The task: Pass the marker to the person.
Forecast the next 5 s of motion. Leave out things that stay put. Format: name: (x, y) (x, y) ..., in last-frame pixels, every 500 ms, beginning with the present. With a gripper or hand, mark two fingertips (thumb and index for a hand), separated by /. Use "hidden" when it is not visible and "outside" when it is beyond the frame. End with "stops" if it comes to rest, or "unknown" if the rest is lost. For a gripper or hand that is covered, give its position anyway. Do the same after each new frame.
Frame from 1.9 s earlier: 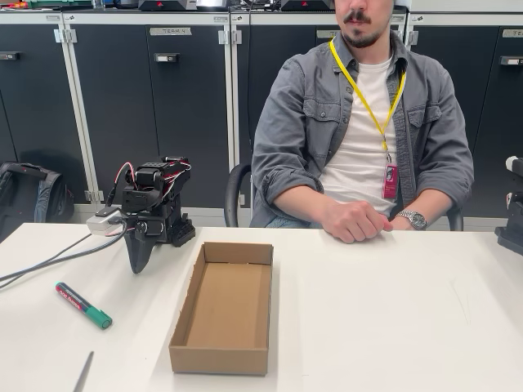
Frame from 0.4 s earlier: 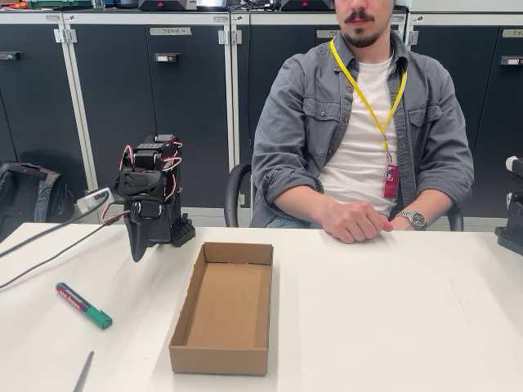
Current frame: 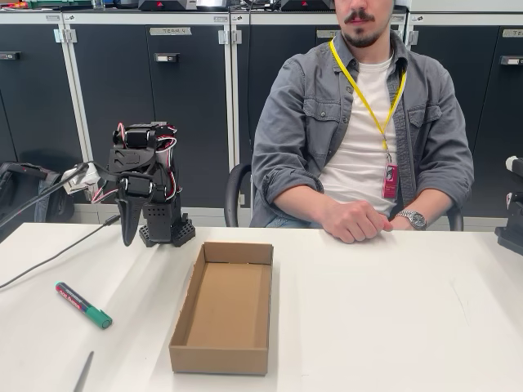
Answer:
green marker: (83, 305) (83, 305) (83, 305) (83, 305) (83, 305) (83, 305) (83, 305) (81, 307) (78, 309) (79, 306) (100, 282)
hand on the left: (391, 227)/(378, 232) (391, 227)/(378, 232) (391, 227)/(378, 232) (391, 227)/(378, 232) (391, 227)/(378, 232) (391, 227)/(378, 232) (391, 227)/(378, 232) (391, 227)/(378, 232) (391, 227)/(378, 232) (391, 227)/(378, 232) (387, 212)/(378, 218)
gripper: (128, 248)/(128, 248) (85, 240)/(85, 240) (98, 246)/(95, 246) (105, 251)/(93, 253) (88, 266)/(63, 270) (99, 278)/(70, 288) (102, 289)/(74, 304) (93, 296)/(64, 314) (78, 307)/(57, 317) (73, 312)/(66, 314) (93, 286)/(86, 288)

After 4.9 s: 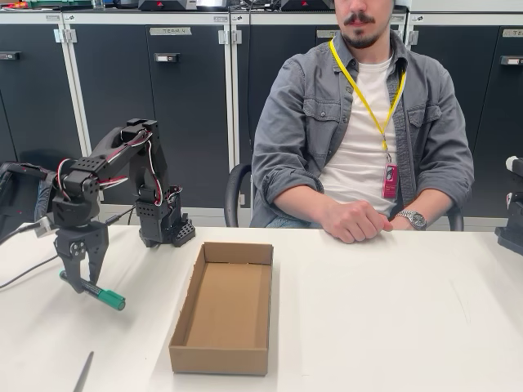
green marker: (92, 291) (129, 249) (168, 218) (195, 201) (226, 145) (233, 128) (265, 170) (297, 171) (301, 170) (307, 181) (311, 187)
hand on the left: (391, 227)/(378, 232) (375, 150)/(374, 160) (296, 138)/(320, 162) (264, 177)/(290, 200) (266, 188)/(287, 209) (253, 185)/(270, 206) (252, 188)/(267, 205) (253, 190)/(270, 205) (254, 194)/(272, 208) (258, 194)/(276, 209) (261, 192)/(278, 209)
gripper: (87, 294)/(81, 297) (116, 254)/(111, 256) (163, 228)/(165, 226) (197, 208)/(203, 204) (230, 150)/(235, 143) (237, 129)/(238, 120) (268, 174)/(268, 169) (303, 174)/(306, 168) (306, 172)/(309, 166) (305, 172)/(316, 152) (302, 169)/(314, 146)

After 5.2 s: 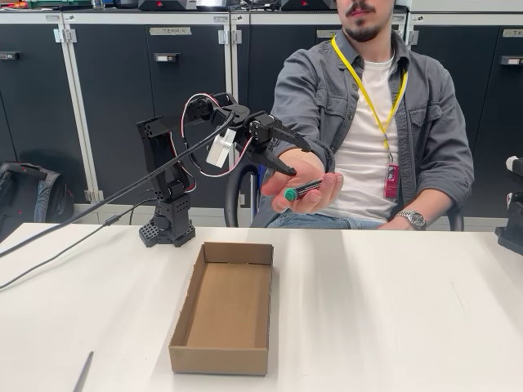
green marker: (311, 187) (327, 203) (353, 209) (344, 220) (336, 231) stops
hand on the left: (263, 191)/(278, 208) (303, 203)/(316, 224) (372, 212)/(378, 228) (363, 220)/(372, 237) (355, 229)/(365, 246) (352, 231)/(363, 249) stops
gripper: (301, 170)/(313, 147) (299, 171)/(311, 148) (299, 169)/(311, 146) (298, 171)/(310, 147) (296, 173)/(308, 149) (295, 173)/(308, 148) (294, 173)/(306, 148) (292, 176)/(304, 151) stops

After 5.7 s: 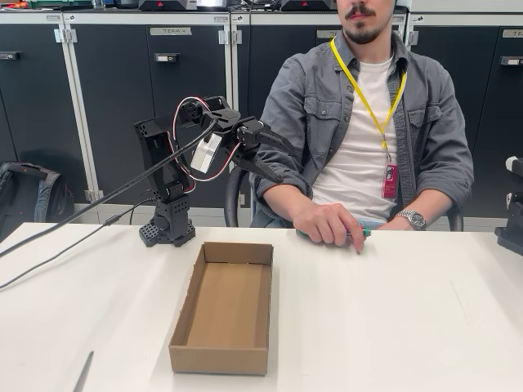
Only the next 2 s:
gripper: (288, 178)/(301, 152) (286, 179)/(300, 153) (282, 179)/(296, 153) (278, 180)/(293, 154) (273, 184)/(289, 159)

